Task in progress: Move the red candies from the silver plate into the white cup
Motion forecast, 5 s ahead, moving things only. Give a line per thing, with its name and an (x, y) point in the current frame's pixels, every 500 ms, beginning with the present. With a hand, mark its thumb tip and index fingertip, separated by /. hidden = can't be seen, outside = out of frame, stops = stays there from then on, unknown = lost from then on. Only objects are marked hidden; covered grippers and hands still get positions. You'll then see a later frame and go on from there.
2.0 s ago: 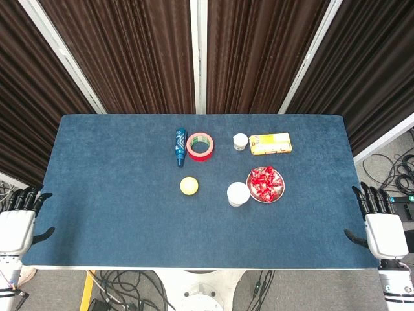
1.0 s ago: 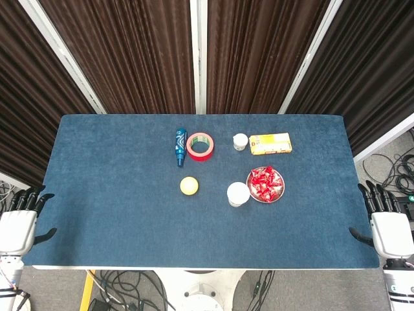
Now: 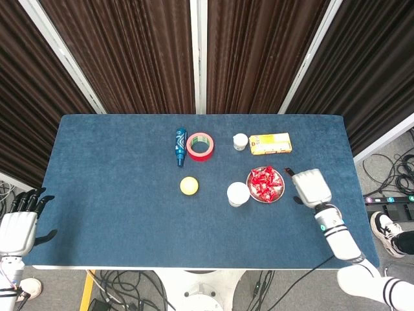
red wrapped candy: (261, 180) (261, 180) (261, 181) (256, 184) (243, 188) (237, 196) stops
red wrapped candy: (261, 189) (261, 189) (260, 189) (259, 189) hidden hidden (258, 189) (258, 188) (256, 187) (252, 183) (240, 190)
left robot hand: (57, 230)/(54, 196) (56, 230)/(53, 197) (55, 231)/(52, 198) (54, 231)/(51, 198) (52, 231)/(49, 198) (51, 232)/(47, 198) (52, 232)/(49, 198) (53, 232)/(50, 199) (52, 233)/(49, 200) stops
right robot hand: (294, 198)/(286, 169) (275, 193)/(268, 171) (265, 190)/(260, 173) (259, 189)/(255, 177) (246, 191)/(242, 181) (244, 195)/(235, 181) (267, 190)/(261, 167) (262, 191)/(256, 177) (259, 191)/(254, 180) (254, 187)/(249, 178) (244, 193)/(238, 184)

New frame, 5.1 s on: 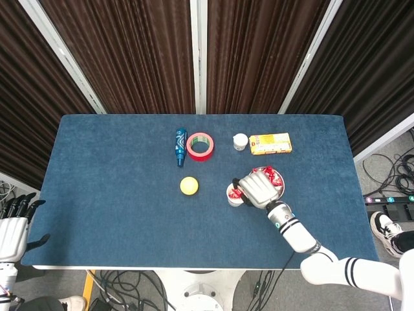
red wrapped candy: hidden (254, 179) (255, 179) (254, 179) (252, 182) (250, 183) hidden (259, 181) (259, 180) (251, 182) (238, 190)
right robot hand: (241, 196)/(235, 186) (250, 193)/(243, 172) (268, 185)/(263, 167) (260, 185)/(254, 169) (257, 186)/(251, 171) (253, 187)/(246, 173) (254, 187)/(248, 175) (261, 186)/(256, 174) (263, 184)/(258, 172) (254, 186)/(250, 175) (245, 191)/(239, 179)

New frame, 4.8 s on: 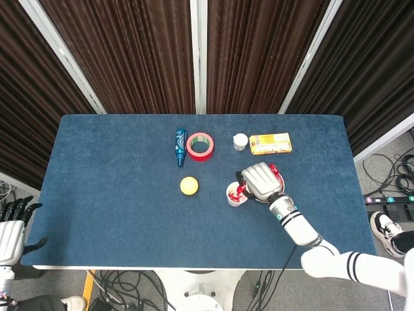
red wrapped candy: (277, 180) hidden (276, 181) (275, 180) (269, 180) (256, 177) (239, 189) (236, 194) stops
red wrapped candy: hidden hidden (274, 186) (273, 186) (269, 187) hidden hidden hidden (265, 181) stops
right robot hand: (244, 192)/(240, 183) (247, 191)/(237, 171) (277, 186)/(271, 168) (280, 187)/(276, 171) (274, 186)/(269, 172) (259, 183)/(254, 172) (242, 195)/(235, 183) (257, 192)/(250, 175) (270, 189)/(264, 170) (269, 189)/(265, 173) (267, 189)/(263, 175)

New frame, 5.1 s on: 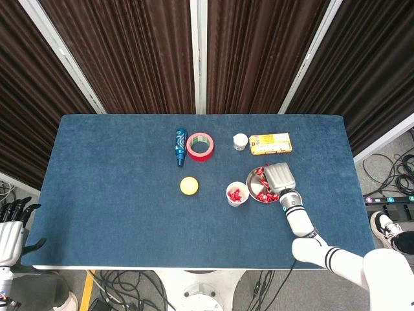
red wrapped candy: (264, 183) (254, 181) (239, 190) stops
red wrapped candy: (268, 168) hidden (269, 168) hidden (269, 170) (267, 172) (265, 176) (262, 178) (258, 179) stops
red wrapped candy: (261, 172) hidden hidden hidden (263, 172) (262, 172) (259, 173) (257, 174) (254, 178) (254, 186) (254, 189)
right robot hand: (267, 189)/(263, 175) (257, 187)/(254, 176) (244, 195)/(238, 181) (254, 188)/(246, 168) (281, 182)/(275, 160) (272, 182)/(267, 165) (270, 185)/(266, 167) (265, 187)/(264, 169) (263, 188)/(257, 170) (260, 186)/(254, 172) (259, 185)/(254, 172)

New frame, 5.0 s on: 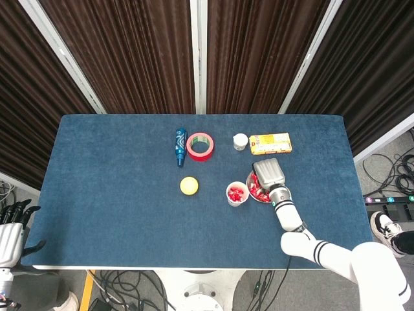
red wrapped candy: (256, 179) (246, 182) (234, 192) stops
red wrapped candy: (254, 189) (254, 190) hidden (255, 190) (254, 190) (252, 188) (243, 183) (235, 193) (239, 193) stops
right robot hand: (259, 185)/(254, 172) (249, 187)/(245, 177) (240, 197)/(232, 185) (260, 190)/(252, 171) (257, 193)/(252, 178) (256, 192)/(250, 179) (247, 186)/(243, 177) (243, 195)/(236, 184) (264, 193)/(256, 173) (270, 203)/(264, 189) (270, 202)/(264, 189)

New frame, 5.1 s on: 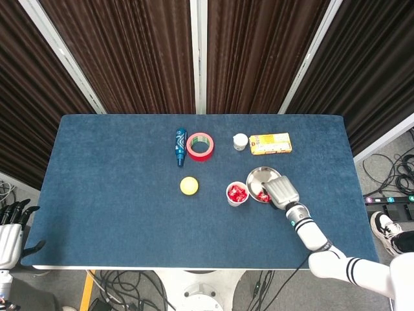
red wrapped candy: (262, 196) (259, 195) (257, 195) (259, 193) (256, 189) (243, 190) (240, 192) stops
right robot hand: (270, 201)/(264, 189) (266, 200)/(259, 187) (263, 199)/(256, 187) (264, 196)/(258, 185) (260, 191)/(257, 181) (249, 191)/(243, 178) (254, 194)/(243, 176) (281, 195)/(276, 178) (277, 197)/(272, 182) (274, 197)/(268, 183) (274, 196)/(268, 181)

